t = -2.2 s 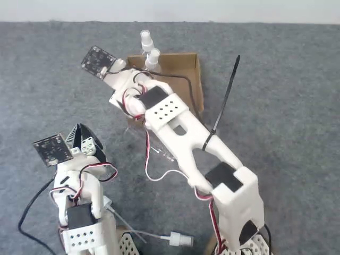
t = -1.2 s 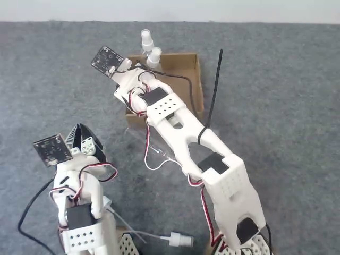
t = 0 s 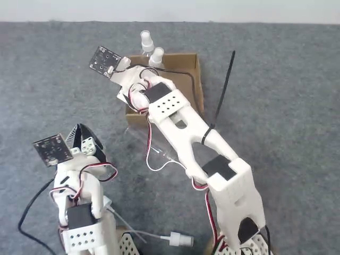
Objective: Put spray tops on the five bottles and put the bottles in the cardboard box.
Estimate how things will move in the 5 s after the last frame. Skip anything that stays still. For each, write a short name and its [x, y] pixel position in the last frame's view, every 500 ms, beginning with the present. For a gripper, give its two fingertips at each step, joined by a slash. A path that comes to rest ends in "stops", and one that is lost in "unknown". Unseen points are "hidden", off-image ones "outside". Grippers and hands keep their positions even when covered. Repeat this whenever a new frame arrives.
white spray top with tube: hidden hidden hidden hidden hidden [101, 69] [111, 88] [105, 114] stops
right gripper: [130, 95]/[144, 79] [131, 100]/[144, 83] [131, 102]/[144, 85] [131, 100]/[143, 83] [127, 95]/[141, 79] [119, 82]/[136, 66] [113, 58]/[135, 45] [125, 57]/[135, 49] [126, 76]/[138, 61] [127, 94]/[140, 73] [128, 110]/[142, 83]

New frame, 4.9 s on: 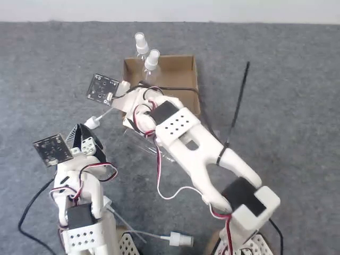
white spray top with tube: [105, 114] [105, 114] [105, 114] [106, 115] [104, 113] [101, 112] [100, 111] [103, 114] [106, 117] [109, 120] [109, 120]
right gripper: [127, 109]/[142, 83] [129, 115]/[138, 84] [131, 115]/[138, 88] [132, 113]/[139, 92] [131, 113]/[138, 92] [129, 112]/[136, 92] [130, 114]/[137, 94] [140, 124]/[149, 105] [150, 135]/[162, 116] [162, 146]/[176, 128] [178, 158]/[193, 142]

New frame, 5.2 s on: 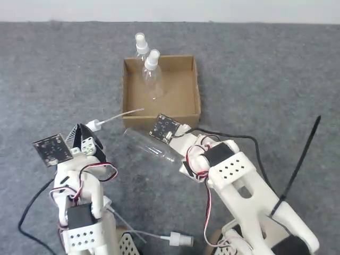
clear plastic bottle: hidden hidden [201, 154] [201, 154] [200, 152] [195, 152] [188, 152] [183, 152] [183, 153] [184, 151] [185, 150]
left gripper: [78, 124]/[81, 124] [78, 124]/[81, 124] [78, 124]/[81, 124] [78, 124]/[81, 124] [78, 124]/[81, 124] [75, 126]/[78, 126] [72, 129]/[76, 128] [69, 131]/[73, 130] [70, 130]/[74, 130] [74, 127]/[78, 126] [75, 124]/[81, 124]
right gripper: [184, 163]/[200, 147] [191, 166]/[206, 150] [195, 163]/[211, 149] [193, 161]/[210, 148] [191, 160]/[208, 145] [183, 159]/[201, 143] [173, 158]/[193, 141] [166, 157]/[186, 140] [166, 158]/[186, 140] [168, 156]/[188, 139] [170, 153]/[190, 137]

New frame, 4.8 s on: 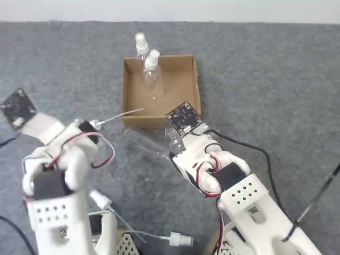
white spray top with tube: [109, 120] [109, 120] [109, 120] [108, 122] [106, 124] [105, 126] [105, 125] [105, 125] [99, 147] [96, 162] [101, 165]
left gripper: [75, 125]/[80, 124] [75, 123]/[83, 123] [74, 125]/[88, 130] [74, 128]/[87, 134] [74, 130]/[85, 137] [69, 134]/[78, 142] [65, 134]/[74, 145] [67, 132]/[78, 141] [68, 132]/[81, 137] [65, 130]/[83, 133] [62, 129]/[83, 133]

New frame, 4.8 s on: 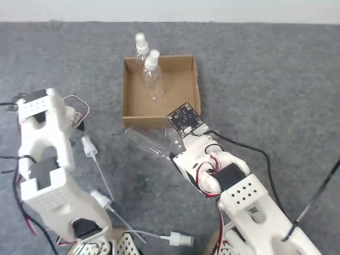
clear plastic bottle: [185, 150] [185, 150] [185, 150] [187, 149] [196, 142] [205, 136] stops
clear plastic bottle: [192, 135] [192, 135] [192, 135] [192, 135] [192, 135] [192, 135] [193, 135] [194, 134] [196, 133] [199, 133] [199, 133]
white spray top with tube: [96, 162] [108, 170] [121, 178] [131, 184] [131, 184] [131, 184] [131, 184] [131, 184] [130, 184] [129, 185] [127, 182]
left gripper: [61, 127]/[83, 130] [62, 132]/[83, 136] [64, 136]/[83, 142] [67, 139]/[86, 146] [80, 137]/[97, 144] [92, 136]/[108, 143] [104, 142]/[121, 149] [116, 150]/[135, 157] [124, 157]/[144, 163] [122, 157]/[136, 160] [119, 154]/[132, 157]
right gripper: [171, 154]/[191, 138] [171, 154]/[191, 138] [171, 154]/[191, 138] [172, 152]/[193, 137] [181, 144]/[203, 131] [190, 137]/[213, 126] stops

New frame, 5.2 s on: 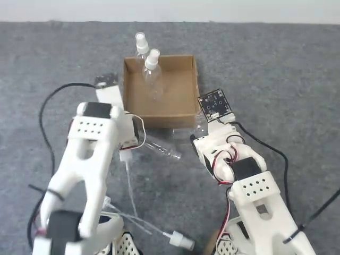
clear plastic bottle: [207, 135] [207, 135] [204, 134] [195, 138] [190, 143] [185, 147] [180, 152] [180, 152] [180, 153] [177, 156] [176, 157]
white spray top with tube: [129, 173] [132, 164] [133, 148] [131, 137] [129, 134] [126, 131] [123, 128] [127, 133] [135, 138] [157, 146] [171, 152]
left gripper: [118, 145]/[131, 146] [115, 137]/[127, 135] [106, 130]/[117, 122] [98, 116]/[107, 104] [90, 113]/[99, 103] [83, 109]/[90, 101] [75, 106]/[82, 100] [80, 110]/[87, 105] [91, 114]/[98, 109] [122, 117]/[129, 114] [142, 119]/[150, 117]
right gripper: [192, 135]/[215, 125] [192, 135]/[215, 125] [188, 135]/[211, 123] [178, 141]/[202, 126] [174, 147]/[197, 130] [170, 152]/[191, 134] [166, 158]/[185, 138] [165, 158]/[185, 138] [165, 159]/[184, 138] [162, 162]/[180, 141] [160, 164]/[178, 142]

